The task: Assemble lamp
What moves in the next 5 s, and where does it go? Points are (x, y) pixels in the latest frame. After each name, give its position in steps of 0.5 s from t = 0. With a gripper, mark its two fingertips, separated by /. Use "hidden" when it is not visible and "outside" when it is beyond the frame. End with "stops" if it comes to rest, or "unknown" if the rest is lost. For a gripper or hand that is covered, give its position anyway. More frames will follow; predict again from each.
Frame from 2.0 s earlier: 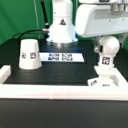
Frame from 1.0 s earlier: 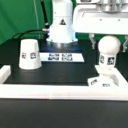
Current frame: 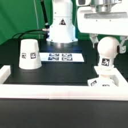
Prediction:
gripper: (99, 49)/(119, 52) (98, 50)/(124, 50) (97, 51)/(122, 50) (99, 52)/(120, 49) (101, 53)/(115, 50) (100, 53)/(115, 50) (96, 52)/(117, 51) (95, 51)/(117, 52) (99, 50)/(115, 53) (98, 50)/(118, 53) (95, 52)/(120, 52)

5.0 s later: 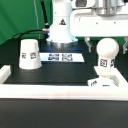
gripper: (95, 52)/(120, 52) (95, 54)/(120, 52) (99, 53)/(119, 51) (101, 53)/(115, 50) (101, 53)/(115, 51) (97, 52)/(117, 52) (95, 52)/(117, 52) (96, 51)/(115, 53) (100, 50)/(114, 53) (98, 50)/(122, 52) (97, 51)/(122, 51)

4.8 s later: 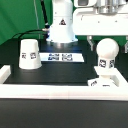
gripper: (97, 51)/(122, 52) (97, 52)/(122, 52) (98, 53)/(119, 51) (102, 54)/(117, 50) (103, 53)/(114, 51) (100, 53)/(117, 51) (97, 52)/(118, 52) (96, 51)/(117, 53) (99, 51)/(115, 54) (102, 50)/(115, 54) (101, 52)/(123, 55)

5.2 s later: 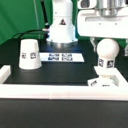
white light bulb: (107, 54) (108, 54) (107, 54) (107, 54) (107, 54) (105, 54) (105, 53) (104, 53) (104, 53) (104, 53) (105, 53)
white lamp base: (104, 79) (104, 79) (104, 79) (104, 79) (104, 79) (102, 79) (103, 79) (103, 78) (103, 78) (100, 77) (102, 78)
gripper: (100, 52)/(123, 54) (98, 53)/(124, 54) (97, 54)/(121, 53) (98, 55)/(118, 52) (99, 55)/(113, 52) (100, 55)/(111, 52) (96, 54)/(114, 52) (94, 53)/(115, 52) (93, 52)/(115, 53) (97, 52)/(115, 55) (98, 44)/(120, 46)

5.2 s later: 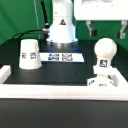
gripper: (96, 36)/(119, 37) (83, 20)/(105, 19) (71, 25)/(91, 25) (69, 27)/(88, 27) (42, 31)/(58, 32) (38, 32)/(53, 33) (39, 33)/(53, 35) (37, 37)/(50, 39) (31, 40)/(46, 41) (30, 42)/(46, 45) (34, 43)/(41, 44)

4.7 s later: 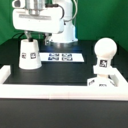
white light bulb: (105, 53) (105, 53) (105, 53) (105, 53) (105, 53) (105, 53) (105, 53) (104, 53) (102, 53) (100, 52) (99, 52)
white lamp base: (102, 79) (102, 79) (102, 79) (102, 79) (102, 79) (102, 79) (102, 79) (101, 78) (99, 78) (97, 78) (97, 78)
white lamp shade: (30, 54) (33, 52) (36, 50) (44, 43) (53, 34) (57, 30) (76, 18) (87, 17) (92, 22) (98, 26) (99, 28)
gripper: (31, 43)/(44, 45) (36, 44)/(39, 44) (37, 44)/(38, 44) (48, 30)/(49, 31) (58, 22)/(59, 22) (61, 18)/(62, 18) outside outside (108, 2)/(109, 2) (108, 8)/(110, 8) (109, 9)/(110, 9)

